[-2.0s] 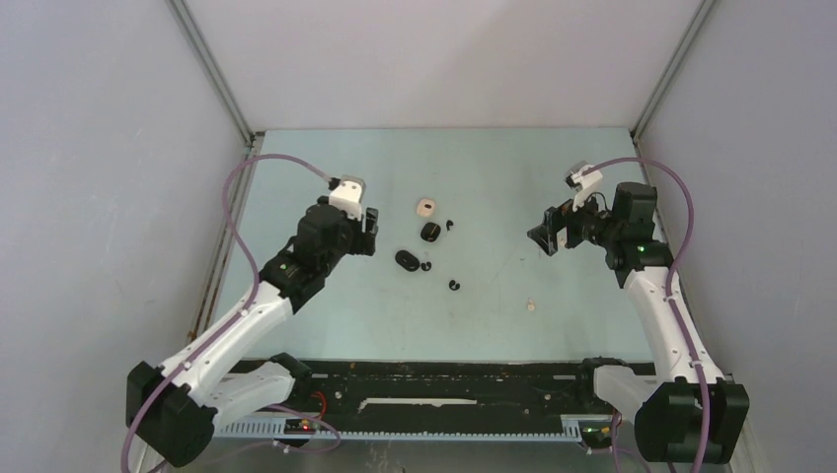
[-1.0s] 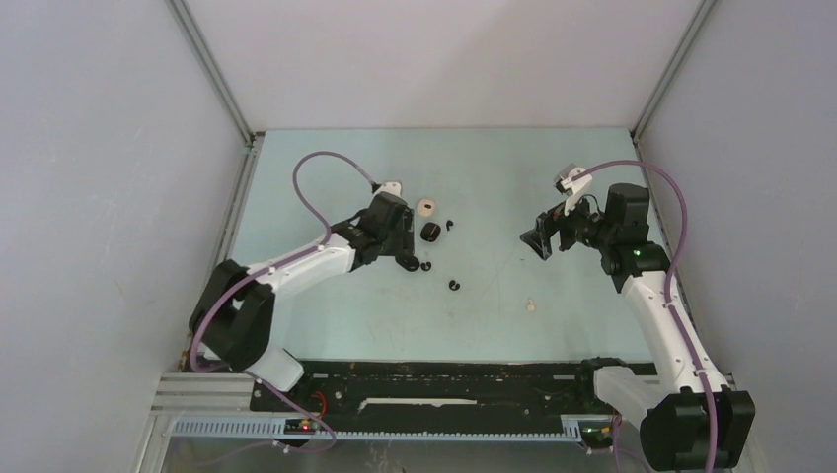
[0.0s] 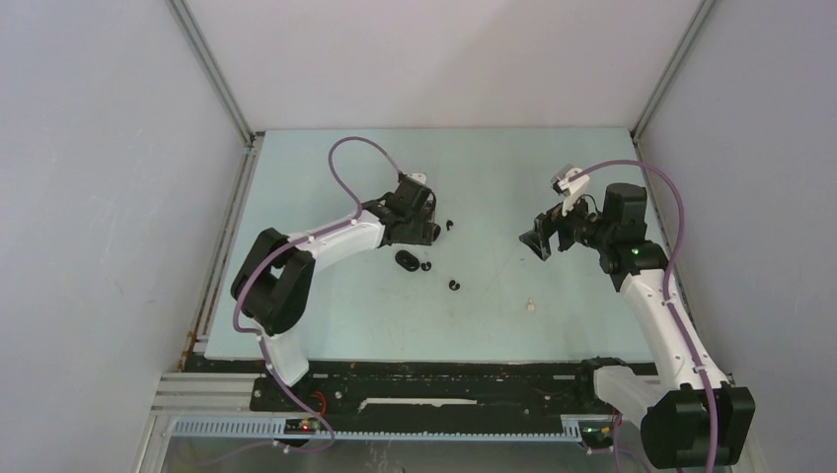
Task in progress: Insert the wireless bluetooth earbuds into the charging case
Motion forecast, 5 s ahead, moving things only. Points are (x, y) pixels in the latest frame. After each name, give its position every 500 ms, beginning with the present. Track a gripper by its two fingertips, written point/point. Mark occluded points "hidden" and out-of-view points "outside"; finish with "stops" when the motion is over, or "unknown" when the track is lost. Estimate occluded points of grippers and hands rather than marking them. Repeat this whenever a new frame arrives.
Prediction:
robot's left gripper: (402, 236)/(426, 238) (415, 223)/(436, 225) (422, 228)/(442, 230) (442, 245)/(461, 249) (420, 228)/(444, 233) (423, 211)/(445, 213) (431, 231)/(449, 232) (427, 237)/(446, 242) (437, 209)/(453, 223) (444, 219)/(459, 232) (433, 237)/(447, 250)

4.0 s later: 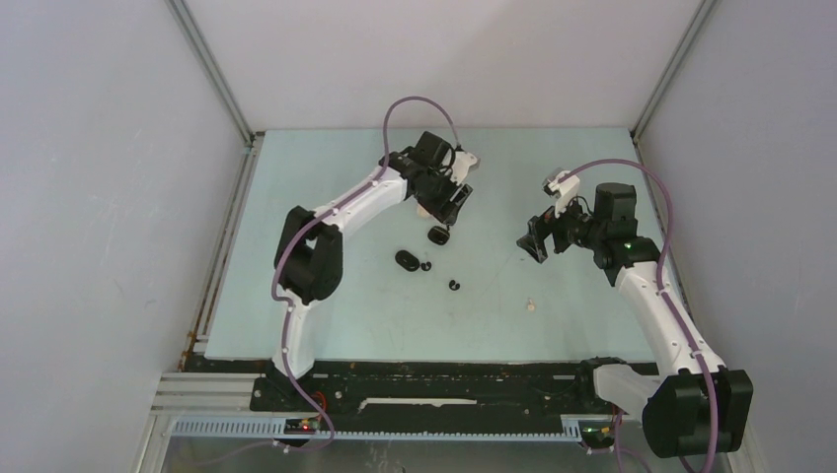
black charging case with gold rim: (438, 235) hidden hidden hidden hidden hidden hidden hidden hidden hidden (489, 257)
robot's left gripper: (438, 208)/(454, 222) (443, 220)/(458, 232) (433, 238)/(447, 251) (436, 243)/(448, 259) (436, 242)/(447, 255) (447, 244)/(454, 255) (465, 253)/(472, 267) (470, 258)/(478, 272) (478, 254)/(485, 268) (478, 255)/(486, 269) (465, 258)/(479, 277)
robot's right gripper: (518, 241)/(542, 218) (518, 243)/(542, 221) (518, 244)/(542, 222) (518, 244)/(542, 222) (519, 244)/(543, 222) (520, 243)/(544, 224) (520, 238)/(535, 237) (496, 247)/(504, 246) (490, 255)/(495, 254) stops

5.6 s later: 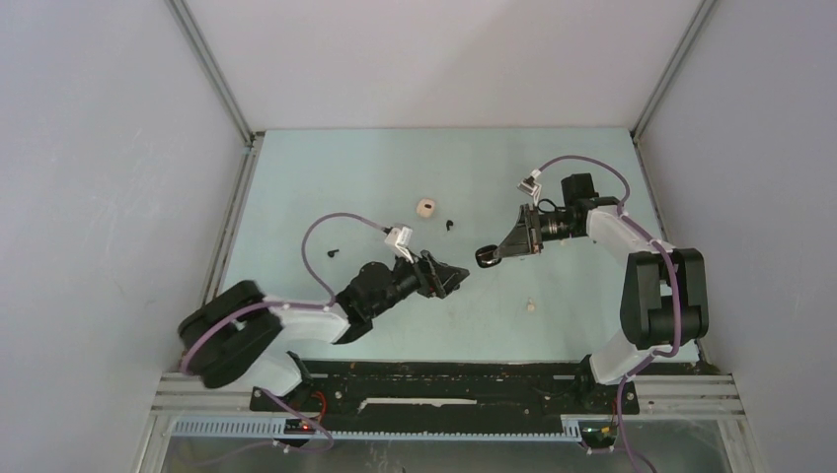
black charging case with gold rim: (488, 256) (488, 255) (489, 253) (490, 252) (490, 251) (490, 251) (487, 268) (483, 284) (480, 301) (476, 304) (472, 308)
robot's left gripper: (450, 266)/(467, 271) (484, 256)/(491, 258) (477, 266)/(484, 268) (489, 266)/(494, 266) (493, 263)/(498, 262) (494, 261)/(498, 260) (491, 257)/(494, 256) (491, 257)/(493, 257) (479, 300)/(481, 305) (467, 311)/(469, 318) (469, 308)/(471, 315)
robot's right gripper: (494, 254)/(495, 254) (494, 254)/(494, 254) (495, 252)/(496, 252) (497, 251)/(497, 251) (497, 251)/(497, 251) (497, 251)/(497, 251) (497, 251)/(497, 251) (496, 252)/(497, 252) (501, 252)/(503, 237) (494, 298)/(498, 269) (481, 309)/(480, 285)

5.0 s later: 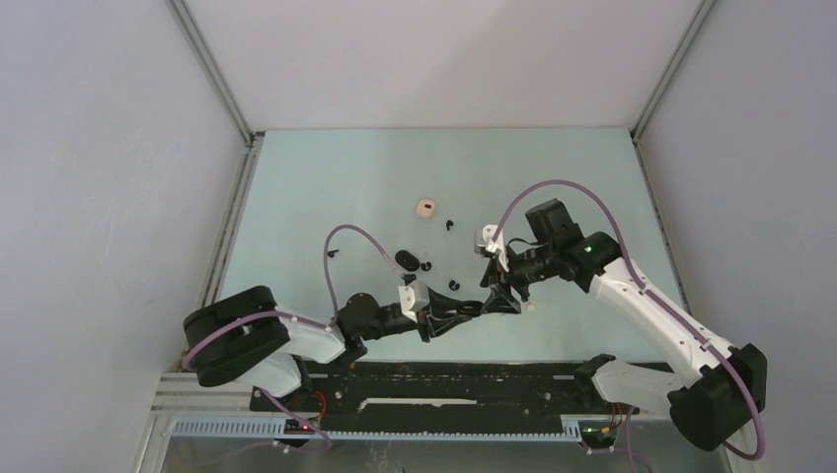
black charging case with gold rim: (472, 308) (472, 308) (471, 307) (469, 307) (468, 304) (467, 301) (460, 295) (453, 289) (446, 284) stops
robot's left gripper: (469, 308)/(471, 315) (471, 306)/(473, 314) (472, 307)/(474, 314) (472, 307)/(474, 314) (471, 309)/(473, 316) (471, 308)/(473, 314) (459, 298)/(460, 305) (444, 287)/(446, 293) stops
robot's right gripper: (481, 309)/(480, 286) (477, 314)/(476, 300) (478, 309)/(478, 304) (478, 309)/(478, 303) (478, 292)/(480, 281) (506, 263)/(512, 249) (538, 243)/(546, 237) (555, 246)/(563, 245) (530, 279)/(541, 271) (550, 262)/(558, 258) (572, 230)/(579, 228)

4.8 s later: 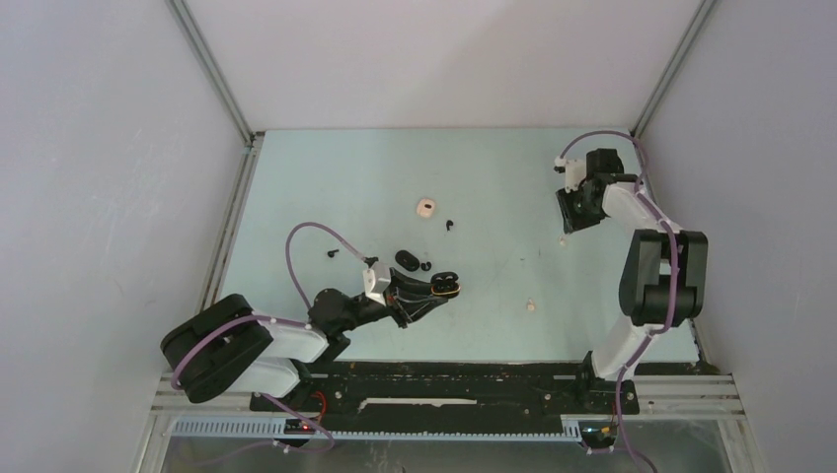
white earbud: (562, 240) (555, 243) (547, 246) (532, 254) hidden hidden hidden hidden (518, 254) (502, 250) (486, 251)
robot's right gripper: (567, 231)/(574, 228) (569, 240)/(576, 238) (557, 242)/(563, 240) (536, 254)/(542, 251) (524, 263)/(531, 258) (521, 257)/(529, 251) (519, 258)/(527, 252) (521, 255)/(526, 252) (523, 241)/(526, 238) (502, 239)/(505, 233) (480, 253)/(484, 246)

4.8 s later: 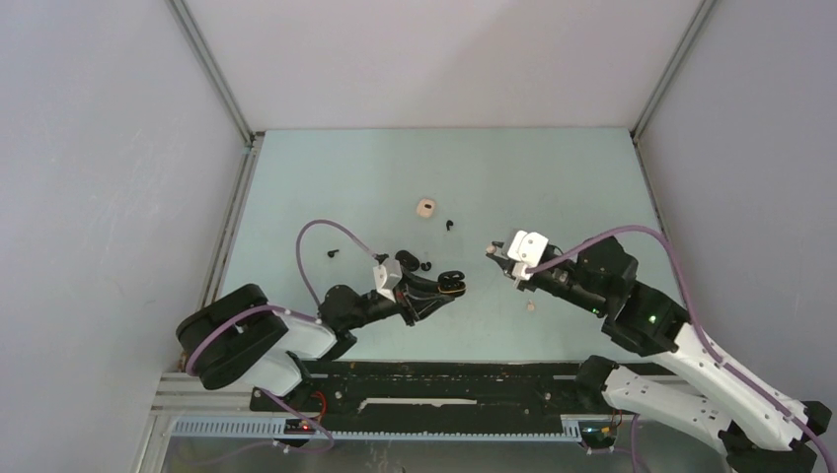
white earbud: (490, 248) (477, 256) (468, 262) (466, 264) (465, 267) (464, 269) stops
robot's right gripper: (486, 250)/(490, 244) (469, 251)/(473, 245) (462, 266)/(466, 260) (459, 269)/(463, 264) (460, 273)/(464, 267) (460, 273)/(463, 267) (458, 272)/(462, 265) (458, 271)/(462, 265) (457, 274)/(465, 260) (462, 256)/(478, 232) (471, 280)/(477, 265)

